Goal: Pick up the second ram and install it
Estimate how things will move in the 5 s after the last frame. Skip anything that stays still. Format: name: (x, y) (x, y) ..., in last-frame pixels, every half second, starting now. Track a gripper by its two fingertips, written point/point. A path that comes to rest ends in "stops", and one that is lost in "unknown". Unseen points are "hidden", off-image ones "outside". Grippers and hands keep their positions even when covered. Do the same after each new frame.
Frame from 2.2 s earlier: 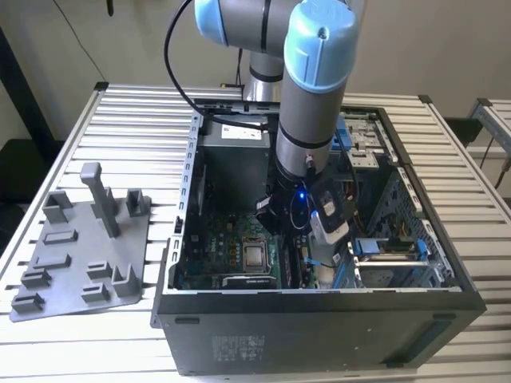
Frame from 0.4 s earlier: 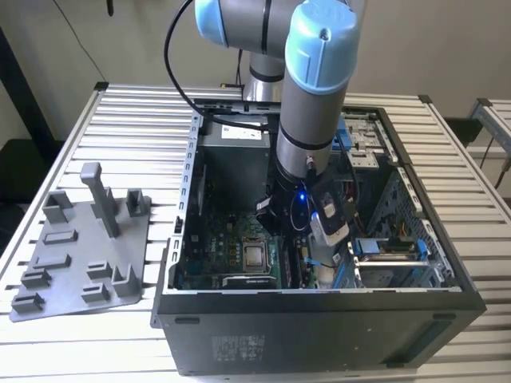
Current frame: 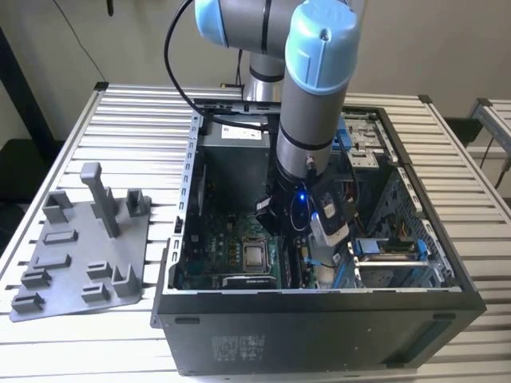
black two-finger gripper: (283, 247)/(289, 247) (283, 247)/(289, 247) (283, 247)/(289, 247) (283, 248)/(289, 248) (283, 249)/(289, 249) (283, 248)/(290, 248) (283, 243)/(292, 243) (282, 238)/(294, 238) (281, 233)/(296, 233) (282, 232)/(295, 232) (285, 232)/(292, 232)

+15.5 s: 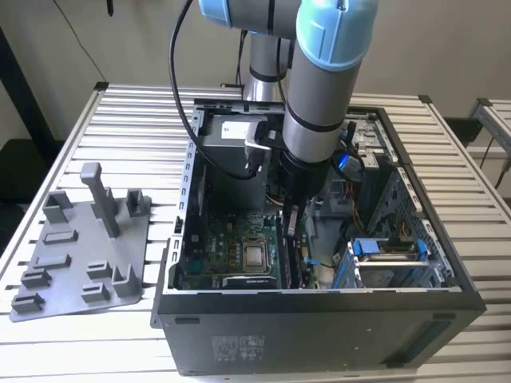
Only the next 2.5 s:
black two-finger gripper: (291, 239)/(291, 236) (291, 241)/(291, 238) (290, 244)/(291, 241) stops

